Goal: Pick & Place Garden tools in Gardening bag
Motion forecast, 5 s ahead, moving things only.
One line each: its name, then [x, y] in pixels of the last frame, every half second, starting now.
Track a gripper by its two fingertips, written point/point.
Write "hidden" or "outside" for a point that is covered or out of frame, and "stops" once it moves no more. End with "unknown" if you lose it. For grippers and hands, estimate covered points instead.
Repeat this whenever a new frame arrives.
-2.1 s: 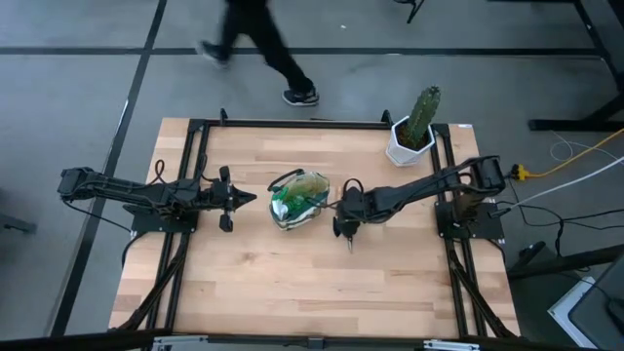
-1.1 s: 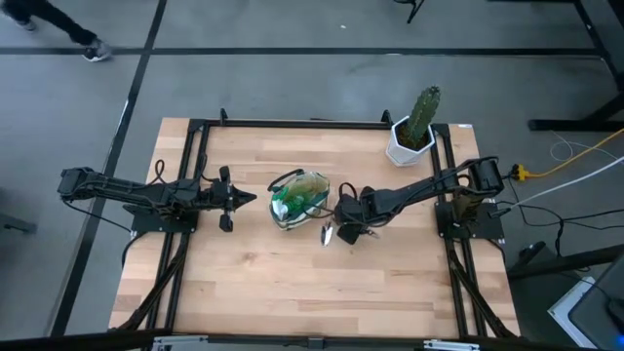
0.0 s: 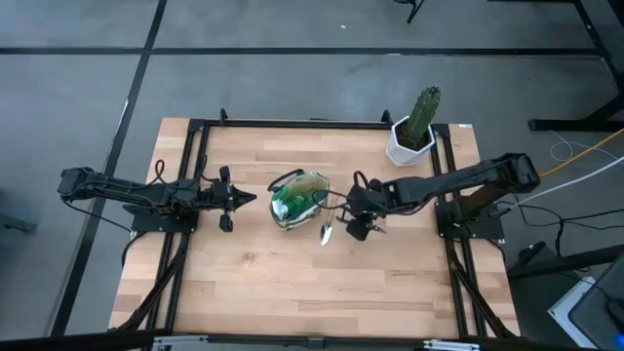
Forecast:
narrow wooden-handled spade: [360, 216] [336, 208] [321, 200] [312, 197] [309, 191] [307, 189] [305, 190] [304, 191] [303, 192] stops
right gripper: [336, 218]/[339, 214] [318, 198]/[319, 193] [306, 191]/[307, 186] [295, 191]/[296, 187] [295, 184]/[296, 181] [294, 182]/[295, 178] [294, 183]/[295, 179] [294, 184]/[295, 180] [294, 188]/[295, 180] [299, 202]/[299, 188] [316, 229]/[311, 211]

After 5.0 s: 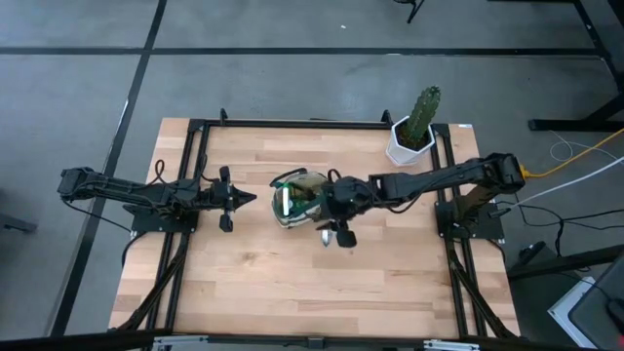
wide wooden-handled trowel: [330, 220] [330, 220] [330, 220] [330, 220] [330, 220] [331, 220] [335, 219] [344, 217] [357, 209] [356, 191] [345, 175]
right gripper: [316, 229]/[311, 211] [327, 237]/[321, 217] [328, 233]/[324, 214] [331, 229]/[325, 210] [335, 221]/[325, 209] [335, 214]/[325, 209] [334, 213]/[330, 212] [338, 212]/[338, 207] [347, 205]/[349, 201] [345, 185]/[348, 181] [334, 172]/[337, 167]

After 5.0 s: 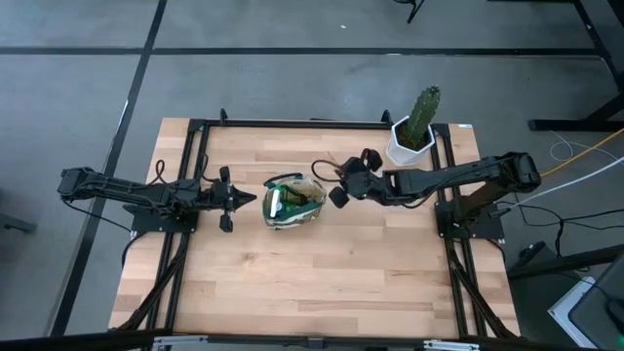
wide wooden-handled trowel: [345, 175] [324, 171] [318, 174] [315, 181] [306, 188] [302, 190] [299, 192] stops
right gripper: [334, 172]/[337, 167] [313, 168]/[318, 161] [308, 172]/[313, 164] [305, 179]/[310, 171] [299, 187]/[302, 179] [294, 186]/[294, 177] [293, 184]/[292, 176] [294, 187]/[293, 175] [300, 189]/[300, 175] [309, 188]/[310, 175] [318, 188]/[319, 174]

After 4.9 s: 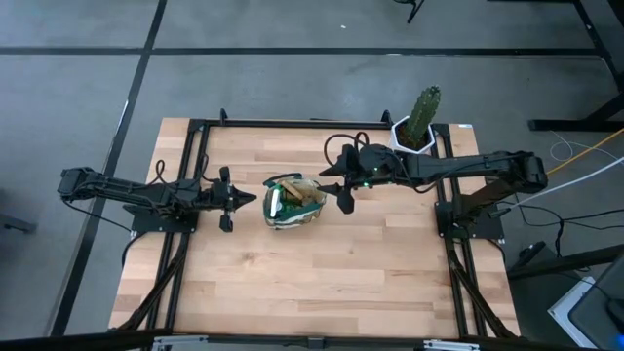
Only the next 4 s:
right gripper: [317, 188]/[318, 175] [325, 188]/[326, 174] [332, 187]/[334, 173] [342, 190]/[344, 175] [357, 199]/[358, 184] [361, 196]/[361, 181] [351, 197]/[351, 182] [353, 200]/[353, 185] [354, 202]/[354, 187]

